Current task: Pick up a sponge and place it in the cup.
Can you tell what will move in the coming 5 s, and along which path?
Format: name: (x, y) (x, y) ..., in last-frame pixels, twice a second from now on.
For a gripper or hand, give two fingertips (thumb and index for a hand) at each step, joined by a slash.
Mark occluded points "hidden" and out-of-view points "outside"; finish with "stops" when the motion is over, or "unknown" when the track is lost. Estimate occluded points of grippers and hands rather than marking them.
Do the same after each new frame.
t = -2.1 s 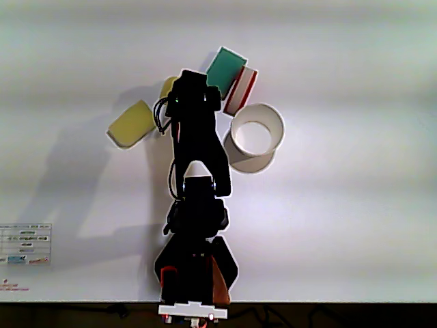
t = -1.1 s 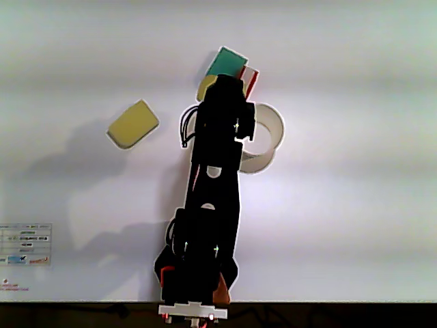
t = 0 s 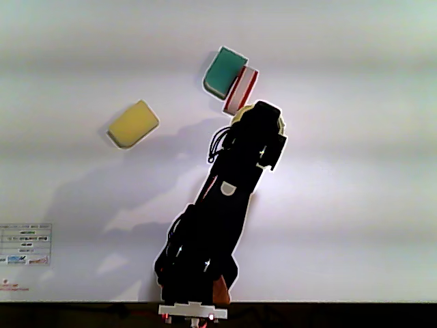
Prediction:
black robot gripper: (266, 114)/(258, 130) (271, 104)/(259, 132) (254, 121)/(244, 144) (234, 140)/(230, 157) (219, 151)/(217, 165) (209, 156)/(208, 168) stops
human hand: outside outside outside outside outside outside outside (421, 49)/(434, 66) (428, 47)/(435, 63) (434, 46)/(436, 61) (432, 49)/(436, 64)

